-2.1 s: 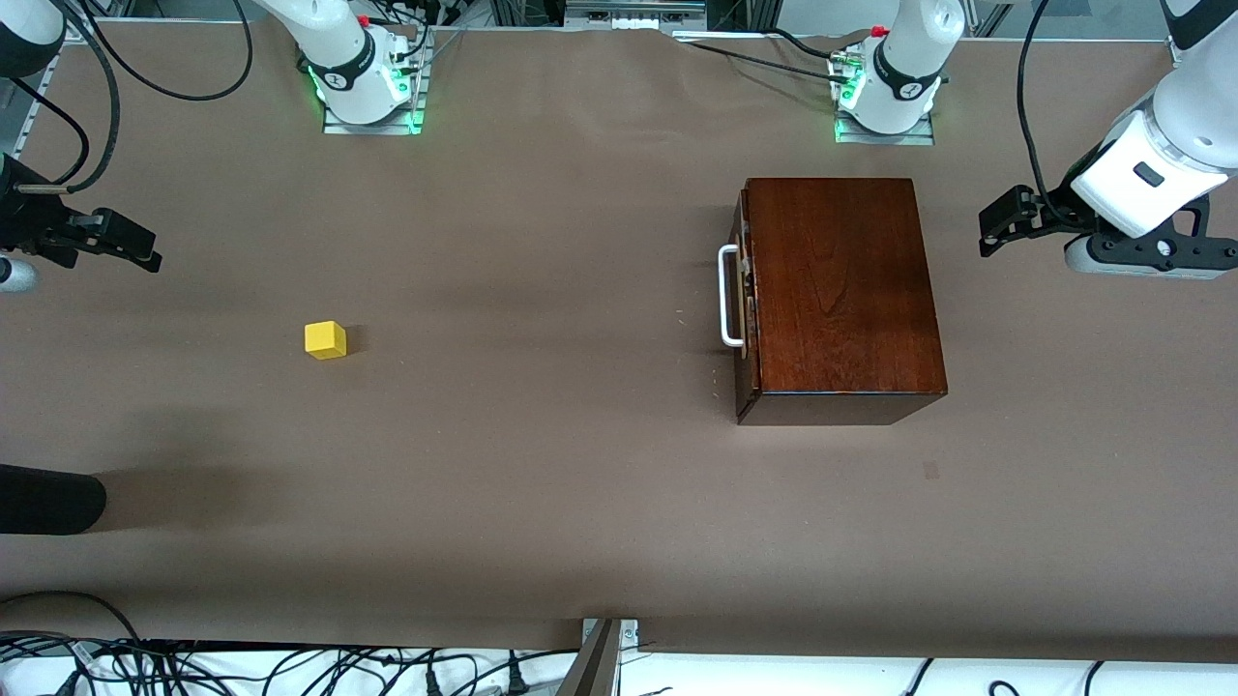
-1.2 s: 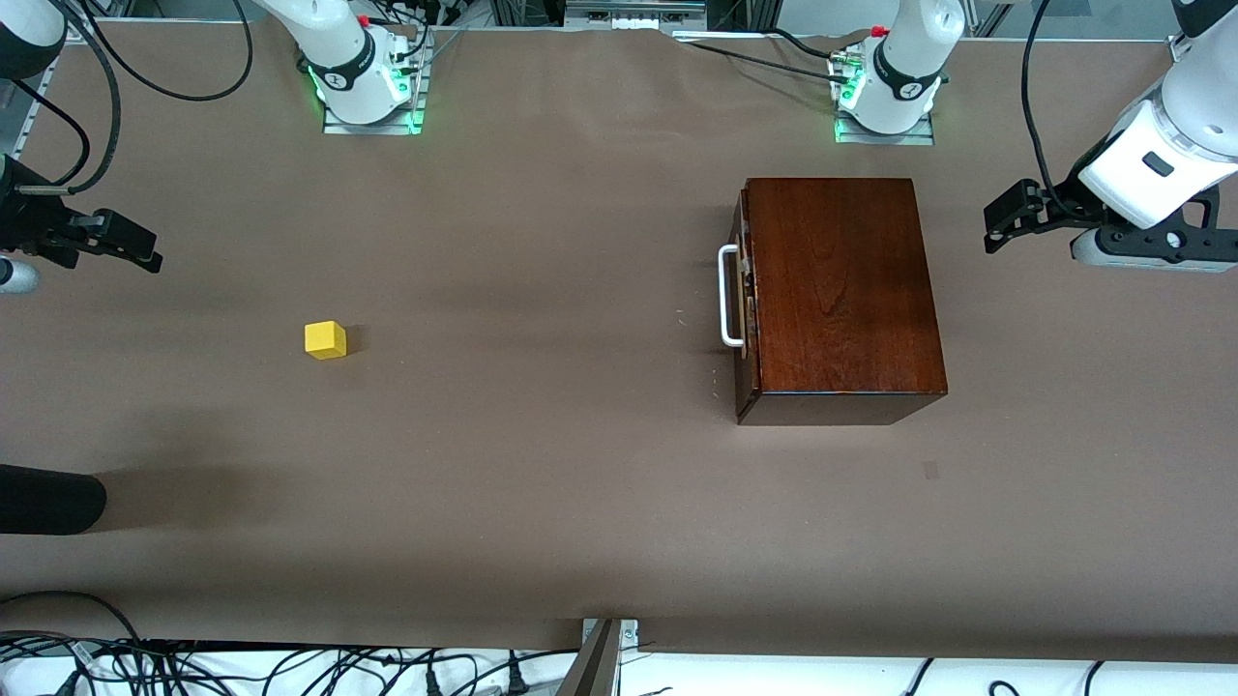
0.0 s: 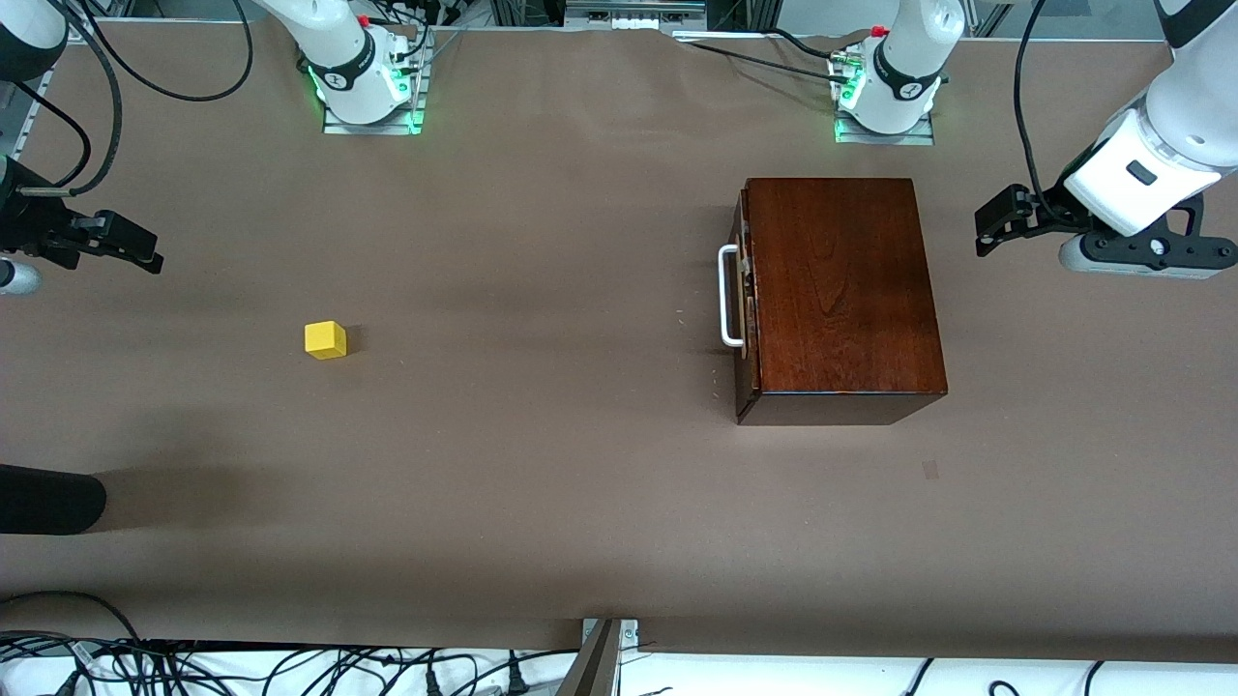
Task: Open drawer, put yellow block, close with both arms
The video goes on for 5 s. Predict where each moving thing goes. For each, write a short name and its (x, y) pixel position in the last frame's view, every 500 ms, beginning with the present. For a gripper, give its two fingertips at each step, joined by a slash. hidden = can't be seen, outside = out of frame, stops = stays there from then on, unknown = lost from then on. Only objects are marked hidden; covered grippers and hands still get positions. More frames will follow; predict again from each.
robot's left gripper: (984, 246)/(1064, 252) (980, 249)/(1060, 254) (959, 251)/(1040, 260) (845, 254)/(923, 271) (729, 257)/(800, 269) (666, 265)/(725, 272) (658, 284)/(712, 289) (667, 290)/(720, 294) stops
robot's right gripper: (80, 262)/(156, 266) (80, 262)/(156, 266) (80, 262)/(156, 266) (79, 262)/(155, 266) (78, 262)/(154, 266) (79, 262)/(156, 267) (84, 264)/(160, 269) (94, 266)/(169, 269) (143, 295)/(214, 294) (199, 319)/(262, 310) (222, 335)/(282, 321)

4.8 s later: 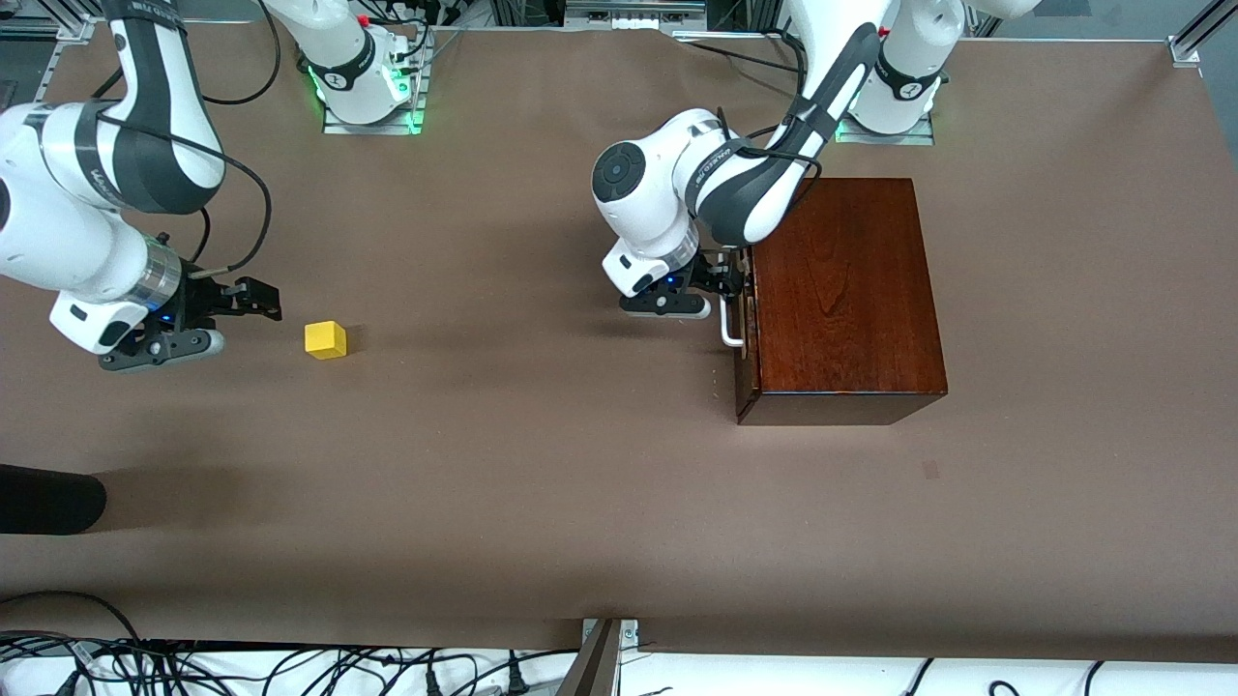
yellow block: (325, 340) (325, 340) (325, 340) (325, 340) (325, 340) (325, 340) (325, 340) (330, 343) (335, 345) (340, 348) (413, 327)
wooden drawer with white handle: (816, 300) (803, 300) (784, 300) (769, 300) (756, 300) (742, 300) (729, 300) stops
robot's left gripper: (676, 297)/(728, 298) (665, 292)/(717, 291) (645, 289)/(696, 287) (622, 292)/(673, 288) (611, 292)/(662, 289) (592, 291)/(644, 289) (581, 288)/(634, 288) (575, 276)/(630, 276) (592, 255)/(655, 251) (701, 265)/(773, 261) (856, 249)/(935, 251)
robot's right gripper: (215, 327)/(275, 315) (235, 344)/(292, 329) (269, 355)/(322, 341) (284, 357)/(335, 344) (297, 355)/(346, 343) (304, 353)/(351, 342) (315, 350)/(343, 343) (303, 358)/(332, 350) (274, 364)/(307, 353) (318, 363)/(353, 350) (397, 346)/(432, 328)

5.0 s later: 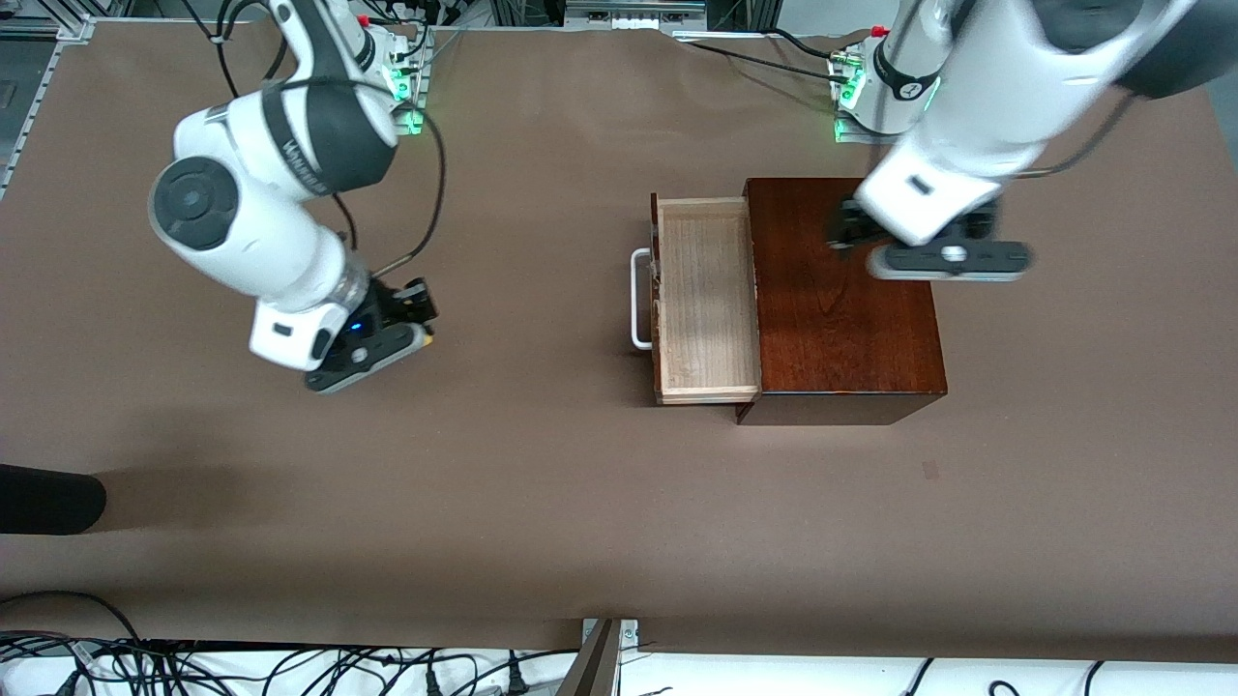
yellow block: (410, 329) (505, 288) (599, 252) (636, 246) (672, 253) (684, 273) (691, 287) stops
robot's left gripper: (850, 250)/(930, 251) (971, 233)/(1050, 241) (998, 228)/(1076, 234) (1014, 237)/(1092, 240) (1036, 241)/(1115, 243) (1057, 269)/(1136, 266) stops
robot's right gripper: (394, 346)/(429, 329) (483, 310)/(516, 289) (578, 277)/(605, 251) (624, 265)/(645, 235) (669, 270)/(682, 241) (694, 294)/(703, 265) (695, 312)/(701, 284) (699, 312)/(703, 285) (699, 314)/(701, 287) (702, 315)/(702, 289) (700, 325)/(701, 281)

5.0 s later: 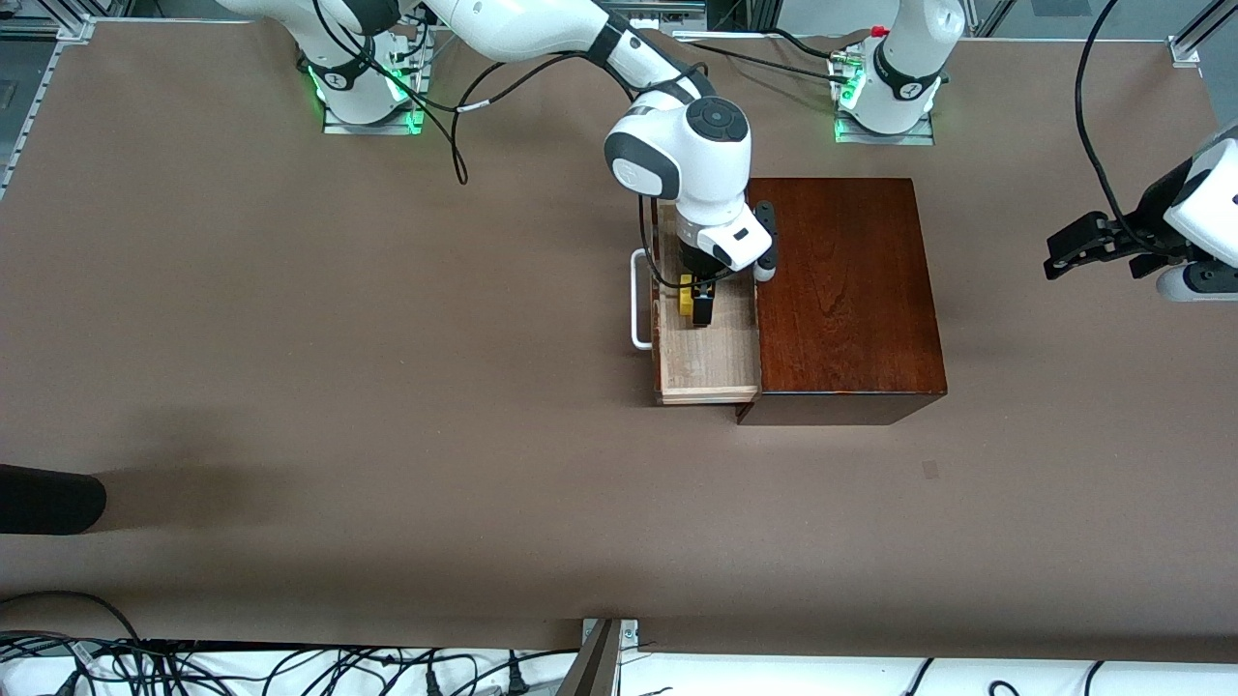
robot's left gripper: (1053, 269)/(1134, 267) (1053, 269)/(1133, 267) (1051, 270)/(1131, 268) (1041, 274)/(1120, 273) (1032, 274)/(1111, 274) (970, 265)/(1050, 272) (860, 262)/(937, 266) (733, 244)/(802, 232) (611, 248)/(669, 226) (564, 263)/(615, 240) (556, 276)/(591, 255)
robot's right gripper: (700, 325)/(701, 282) (690, 300)/(693, 253) (662, 296)/(672, 246) (552, 331)/(582, 276) (382, 350)/(437, 297) (245, 318)/(318, 290) (146, 279)/(220, 276) (118, 267)/(192, 267) (124, 270)/(197, 270) stops

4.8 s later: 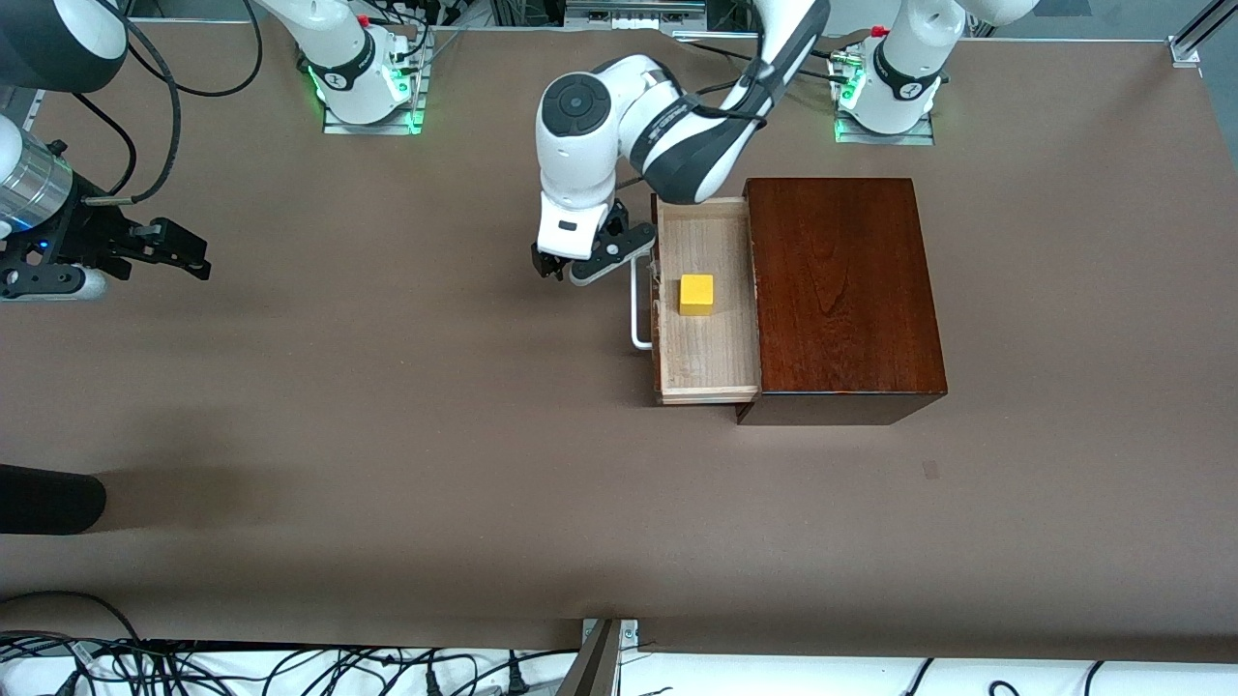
wooden drawer with white handle: (727, 300) (727, 300) (727, 300) (729, 300) (736, 300) (744, 300) (764, 300) (792, 300) (816, 300) stops
robot's left gripper: (556, 274)/(602, 247) (569, 277)/(581, 270) (601, 292)/(601, 292) (617, 299)/(617, 298) (621, 301)/(621, 301) (630, 303)/(630, 303) (662, 303)/(662, 302) (718, 325)/(719, 325) (696, 310)/(706, 302) (714, 294)/(768, 267) (860, 258)/(931, 248)
robot's right gripper: (131, 273)/(203, 273) (131, 273)/(204, 273) (129, 274)/(202, 275) (130, 274)/(203, 274) (129, 274)/(202, 275) (128, 274)/(201, 275) (128, 274)/(201, 275) (125, 274)/(198, 275) (124, 274)/(197, 275) (119, 273)/(191, 275) (106, 268)/(177, 273)

